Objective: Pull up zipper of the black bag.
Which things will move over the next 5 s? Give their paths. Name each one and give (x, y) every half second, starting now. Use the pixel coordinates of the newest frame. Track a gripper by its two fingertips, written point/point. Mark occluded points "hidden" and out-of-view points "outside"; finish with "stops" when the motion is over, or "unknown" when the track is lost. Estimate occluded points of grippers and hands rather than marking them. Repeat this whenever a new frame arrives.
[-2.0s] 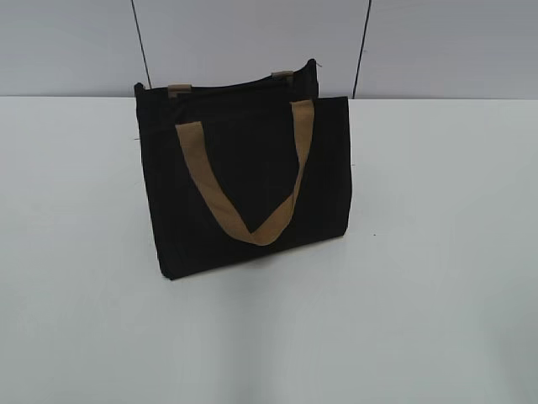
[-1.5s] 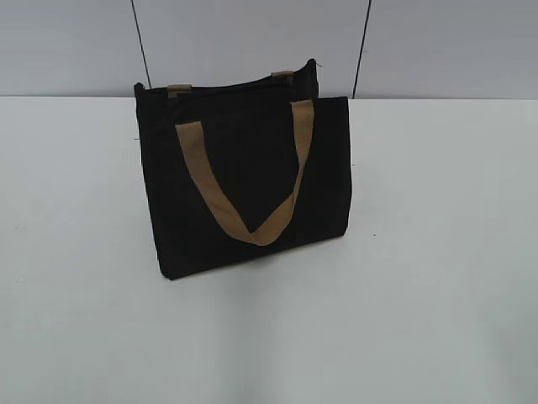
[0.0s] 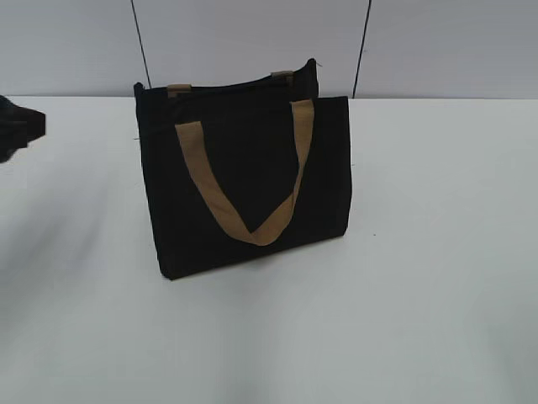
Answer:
metal zipper pull with ring: hidden hidden hidden hidden hidden hidden hidden hidden hidden (135, 115) (143, 106)
robot's left gripper: outside/(37, 120) (69, 154)/(105, 158) (58, 190)/(93, 188) (114, 206)/(142, 213) (130, 227)/(150, 236) (153, 192)/(171, 202) (166, 194)/(181, 204) (170, 200)/(171, 200) (148, 166)/(149, 166) (84, 86)/(84, 86) (74, 74)/(74, 74)

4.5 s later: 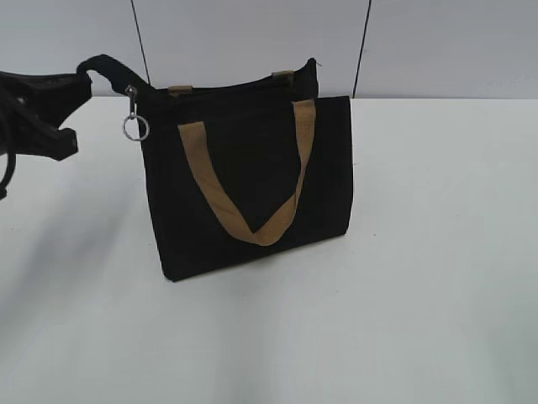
metal zipper pull with ring: (134, 115) (143, 106) (142, 110) (144, 97) (144, 92) (143, 91) (145, 84) (146, 76) (172, 78) (223, 83) (295, 64)
robot's left gripper: (86, 88)/(86, 88) (73, 73)/(73, 74) (84, 74)/(84, 74) (80, 47)/(80, 47) (77, 44)/(77, 44) (77, 44)/(77, 44) (78, 44)/(78, 44) (76, 53)/(76, 53) (66, 89)/(66, 89) (53, 121)/(53, 121) (52, 123)/(52, 123)
robot's right gripper: outside outside (380, 193)/(403, 140) (222, 134)/(245, 92) (160, 131)/(187, 101) (144, 123)/(163, 107) (140, 115)/(153, 105) (147, 106)/(147, 106) (179, 89)/(179, 89) (242, 91)/(242, 91) (309, 64)/(309, 64)

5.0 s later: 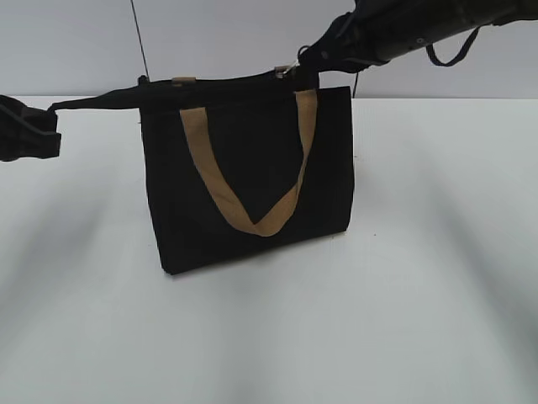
metal zipper pull with ring: (294, 64) (303, 68) (299, 91) stops
robot's left gripper: (52, 123)/(52, 123) (52, 123)/(52, 123) (22, 140)/(67, 140) outside/(37, 168) outside outside stops
robot's right gripper: (305, 65)/(305, 65) (317, 70)/(317, 70) (297, 82)/(325, 67) (330, 107)/(360, 92) (402, 184)/(437, 162) outside outside stops

